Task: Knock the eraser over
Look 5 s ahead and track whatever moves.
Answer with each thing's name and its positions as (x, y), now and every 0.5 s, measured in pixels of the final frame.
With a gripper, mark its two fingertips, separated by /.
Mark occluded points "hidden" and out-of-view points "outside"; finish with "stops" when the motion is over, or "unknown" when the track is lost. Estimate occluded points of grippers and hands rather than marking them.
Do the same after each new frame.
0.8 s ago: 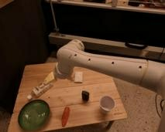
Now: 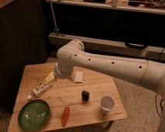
robot gripper with yellow fingers: (44, 83)/(47, 84) (47, 85)/(49, 86) (49, 86)/(52, 88) (52, 88)/(54, 90) (55, 90)/(57, 92) (57, 92)/(59, 94) (60, 93)/(62, 96) (63, 95)/(64, 98) (65, 97)/(67, 99) (67, 97)/(68, 99) (68, 95)/(69, 98)

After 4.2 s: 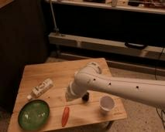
robot gripper with yellow fingers: (66, 97)/(68, 100) (67, 96)/(68, 99) (68, 95)/(69, 98) (69, 94)/(70, 97) (70, 93)/(71, 95) (71, 91)/(72, 94) (72, 90)/(73, 93) (73, 89)/(74, 92) (73, 88)/(75, 90) (74, 87)/(76, 89) (75, 86)/(77, 88)

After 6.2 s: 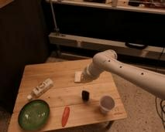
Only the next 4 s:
robot gripper with yellow fingers: (81, 79)/(82, 82) (81, 80)/(82, 82) (81, 80)/(82, 83) (81, 81)/(82, 83) (81, 82)/(82, 84) (81, 82)/(82, 84) (80, 83)/(82, 84) (80, 84)/(82, 85) (80, 84)/(82, 85)

